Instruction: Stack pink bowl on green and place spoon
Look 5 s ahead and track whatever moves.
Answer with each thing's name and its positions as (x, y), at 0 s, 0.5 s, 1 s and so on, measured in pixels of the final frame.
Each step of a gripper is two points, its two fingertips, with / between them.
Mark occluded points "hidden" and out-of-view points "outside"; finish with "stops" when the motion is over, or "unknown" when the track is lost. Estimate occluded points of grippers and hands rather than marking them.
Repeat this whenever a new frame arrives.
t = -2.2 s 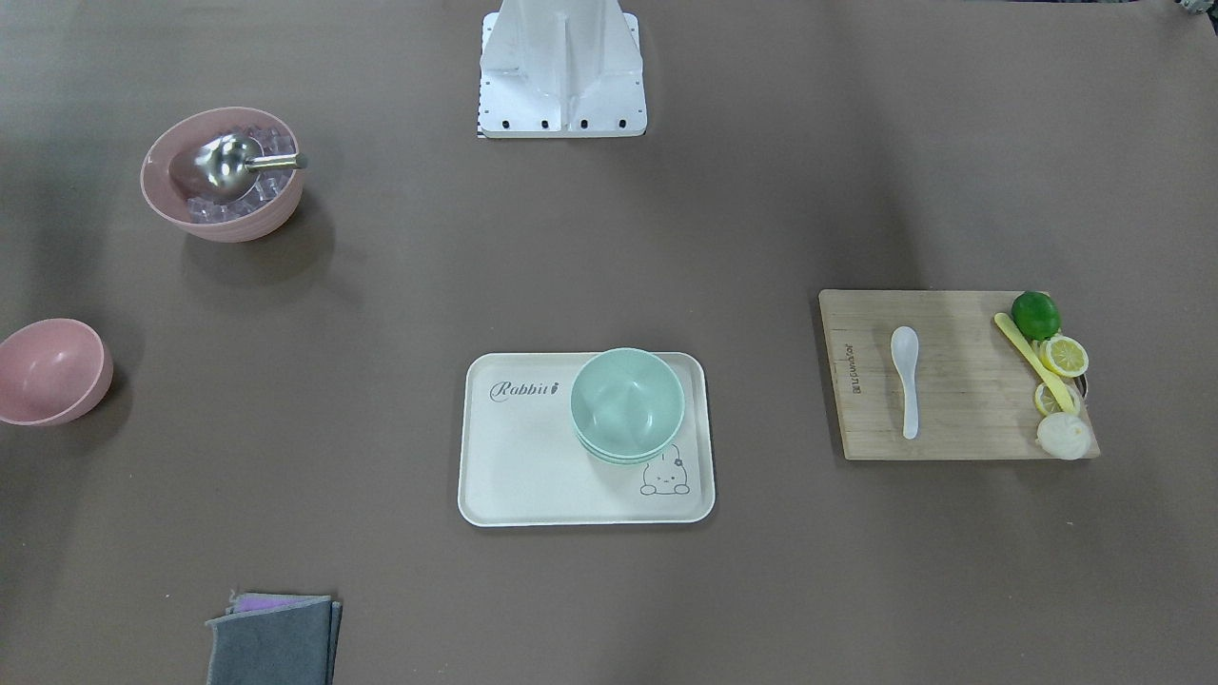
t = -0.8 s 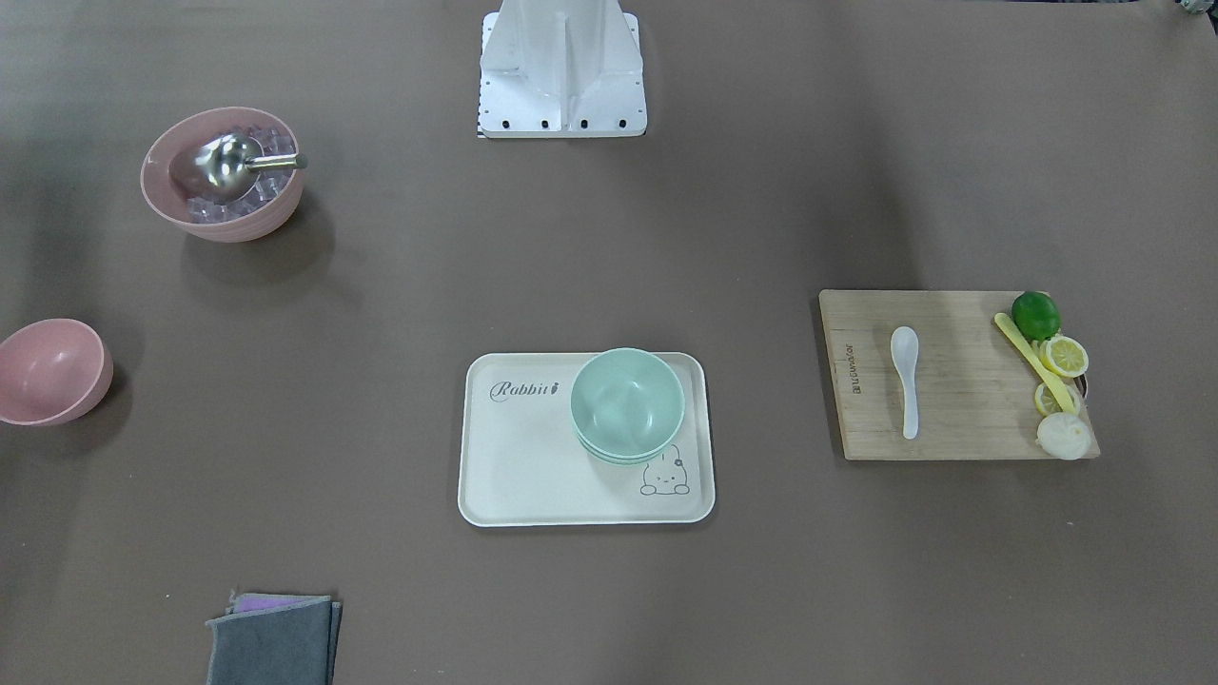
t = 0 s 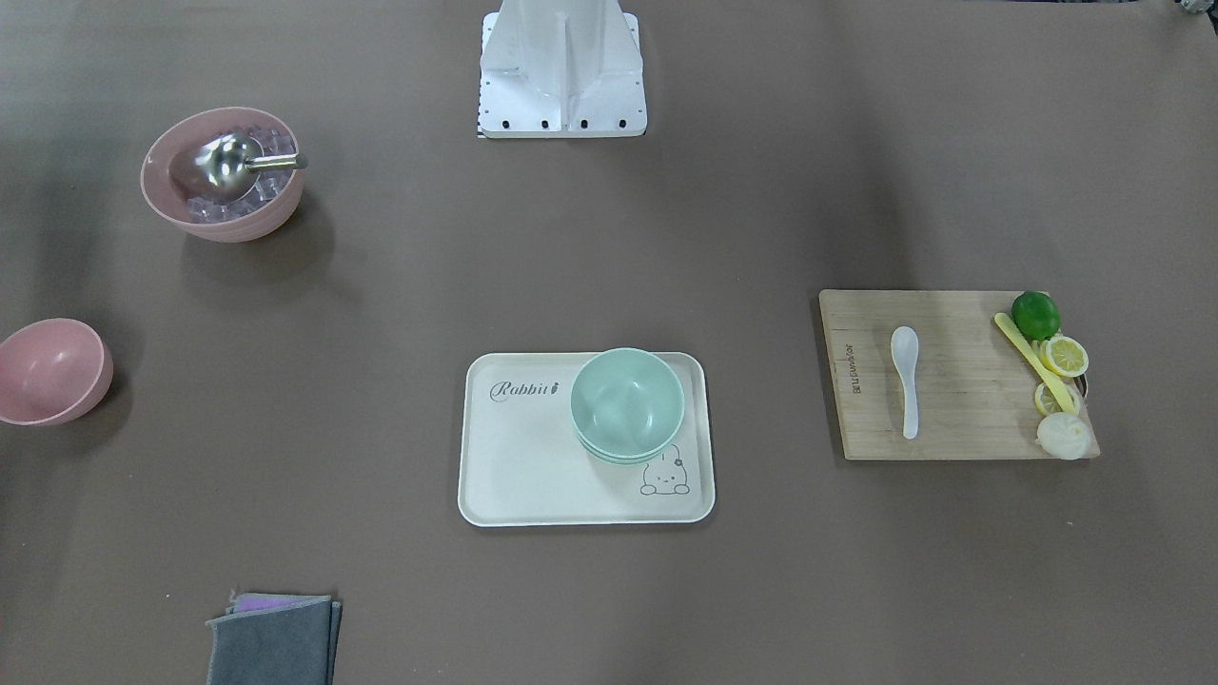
small pink bowl: (51, 371) (51, 371) (53, 371) (74, 375) (136, 380) (356, 384) (519, 348) (577, 354) (626, 361) (628, 374) (626, 385)
robot's left gripper: outside outside outside outside/(1216, 288) (1202, 321)/(1135, 320) (1052, 362)/(984, 359) (986, 382)/(925, 377) (967, 388)/(908, 381) (962, 403)/(903, 396) (952, 407)/(894, 400) (923, 403)/(891, 398)
robot's right gripper: outside (35, 325)/outside (35, 352)/outside (14, 358)/(5, 357) (59, 391)/(54, 391) (290, 390)/(286, 390) (495, 325)/(491, 324) (568, 336)/(564, 336) (574, 359)/(571, 359) (578, 368)/(574, 368) (600, 371)/(556, 366)

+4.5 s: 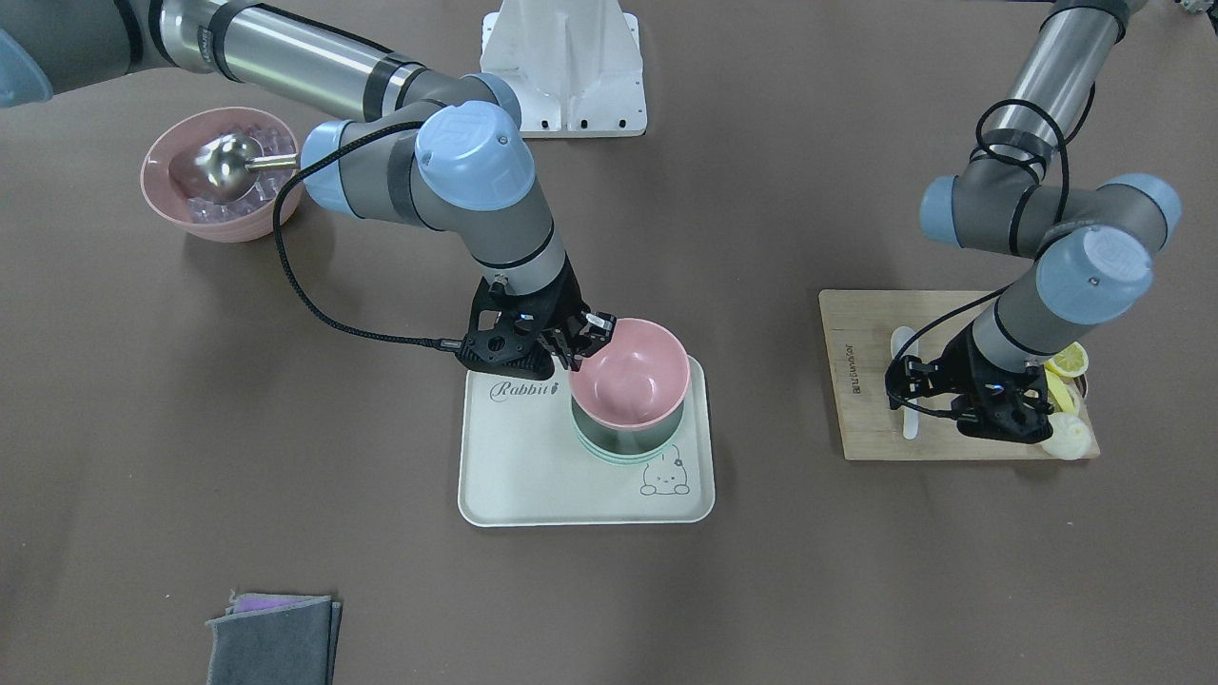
white spoon: (906, 377) (899, 376) (884, 375) (802, 379) (728, 387) (687, 406) (647, 426) (626, 436) stops
robot's left gripper: (953, 407)/(895, 400) (926, 404)/(890, 398) (892, 397)/(881, 395) (792, 407)/(780, 406) (679, 411)/(666, 409) (649, 416)/(636, 413) (690, 409)/(632, 399) (882, 385)/(814, 369) (1113, 345)/(1042, 323) outside/(1165, 299) outside/(1187, 281)
robot's right gripper: (578, 368)/(574, 367) (599, 371)/(558, 366) (585, 369)/(512, 361) (411, 377)/(338, 375) (275, 377)/(201, 379) (254, 377)/(179, 378) (233, 375)/(159, 375) (133, 379)/(51, 385) outside outside outside

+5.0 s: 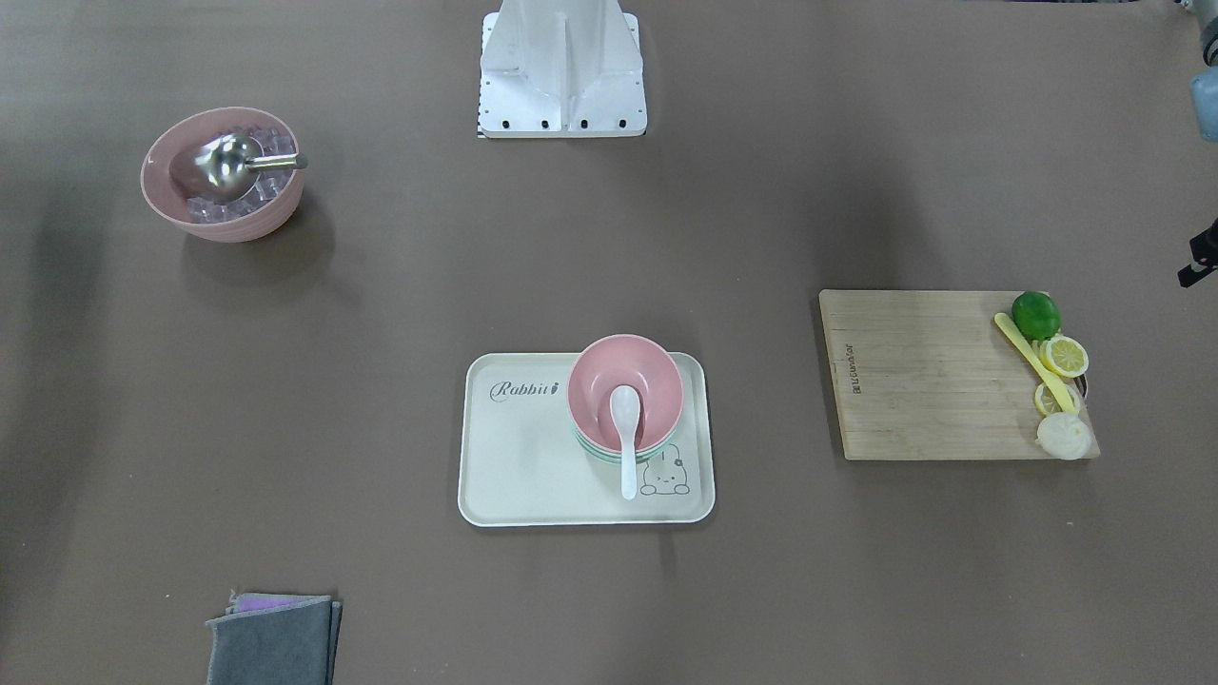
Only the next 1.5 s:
robot's left gripper: outside/(1187, 281) outside/(1191, 290) outside/(1195, 297) outside/(1204, 303)

